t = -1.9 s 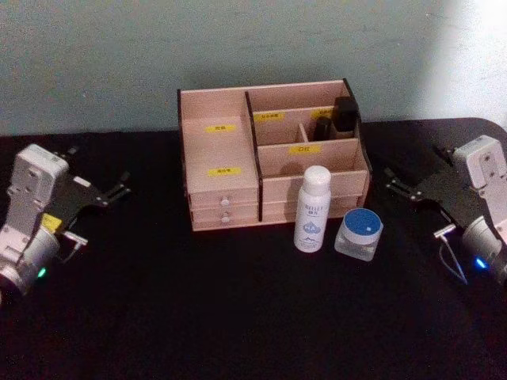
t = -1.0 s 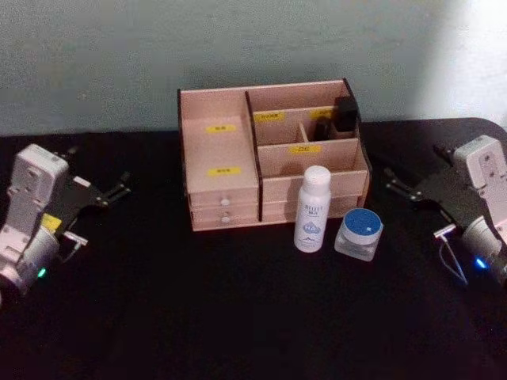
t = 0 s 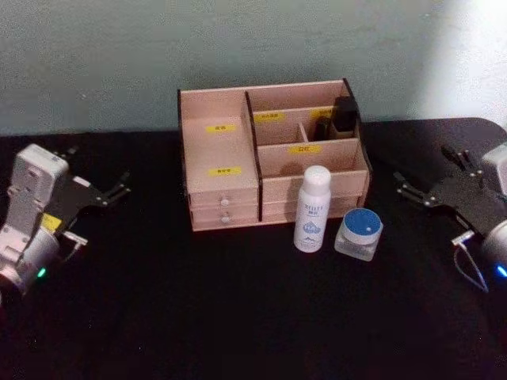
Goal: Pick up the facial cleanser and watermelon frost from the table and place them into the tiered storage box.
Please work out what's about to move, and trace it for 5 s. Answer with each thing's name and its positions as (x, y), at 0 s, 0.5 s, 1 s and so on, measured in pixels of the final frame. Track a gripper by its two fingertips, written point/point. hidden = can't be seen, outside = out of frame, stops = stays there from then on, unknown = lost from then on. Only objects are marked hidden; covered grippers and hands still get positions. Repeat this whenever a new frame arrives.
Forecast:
robot's right gripper: (400, 175)/(446, 148) (397, 197)/(440, 162) (363, 214)/(403, 178) (336, 223)/(373, 186) (320, 224)/(355, 189) (307, 219)/(342, 186) (300, 210)/(334, 178) (292, 211)/(326, 180) (291, 211)/(325, 181) (292, 211)/(325, 182) (297, 204)/(318, 186)

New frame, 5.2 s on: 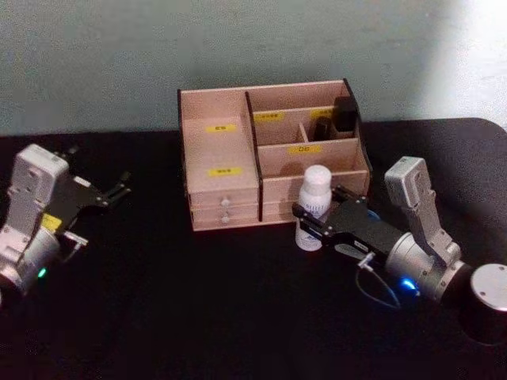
white spray bottle: (314, 208) (313, 209) (310, 187) (306, 146) (301, 117) (297, 98) (292, 94) (289, 96) (286, 102) (283, 109) (283, 114)
robot's right gripper: (297, 204)/(318, 186) (297, 205)/(317, 187) (295, 188)/(316, 168) (289, 139)/(311, 120) (285, 104)/(308, 86) (281, 92)/(303, 76) (274, 89)/(297, 73) (273, 91)/(295, 76) (271, 96)/(293, 81) (268, 104)/(289, 89) (267, 110)/(288, 95)

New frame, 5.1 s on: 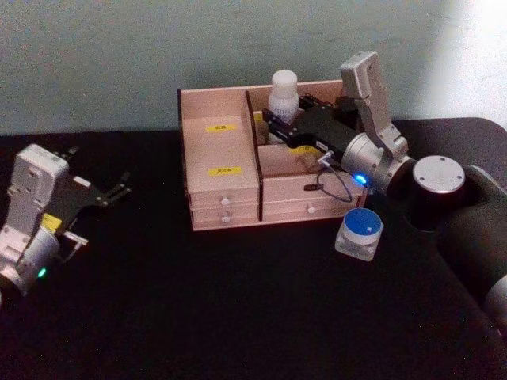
robot's right gripper: (267, 110)/(288, 95) (267, 110)/(289, 95) (261, 115)/(296, 90) (263, 113)/(298, 87) (289, 118)/(326, 85) (341, 157)/(378, 120) (365, 205)/(399, 169) (359, 223)/(391, 194) (355, 231)/(387, 205) (352, 236)/(383, 208) (350, 236)/(382, 208)

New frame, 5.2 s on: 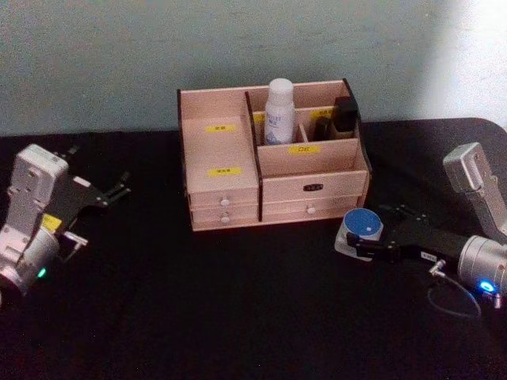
clear jar with blue lid: (359, 235) (359, 235) (359, 235) (359, 235) (359, 235) (358, 235) (358, 235) (357, 233) (342, 224) (309, 202) (278, 184)
robot's right gripper: (350, 236)/(382, 209) (349, 237)/(380, 211) (349, 238)/(380, 212) (348, 238)/(379, 213) (348, 238)/(379, 212) (350, 236)/(377, 213) (352, 234)/(374, 215) (352, 234)/(374, 215) (340, 226)/(362, 205) (305, 203)/(324, 178) (271, 186)/(289, 160)

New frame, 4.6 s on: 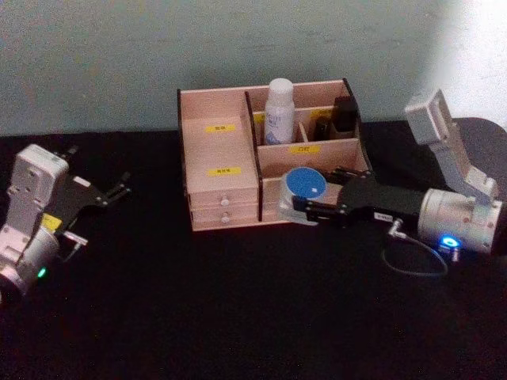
clear jar with blue lid: (302, 196) (272, 181) (252, 170) (237, 162) (227, 155) (223, 148) stops
robot's right gripper: (297, 198)/(317, 174) (267, 183)/(285, 158) (245, 172)/(264, 147) (229, 164)/(247, 141) (219, 156)/(238, 134) (215, 148)/(235, 127) (213, 146)/(233, 127) (214, 146)/(234, 128) (214, 146)/(234, 128) (211, 151)/(239, 125) (212, 145)/(240, 119)

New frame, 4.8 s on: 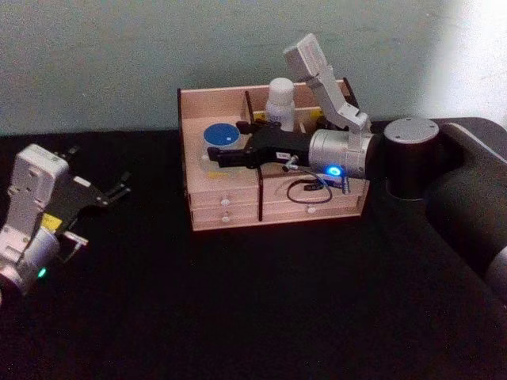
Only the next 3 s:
robot's right gripper: (211, 151)/(239, 125) (219, 142)/(247, 113) (284, 167)/(310, 137) (386, 144)/(428, 121) (416, 163)/(461, 146) (413, 170)/(458, 154) (412, 170)/(457, 153)

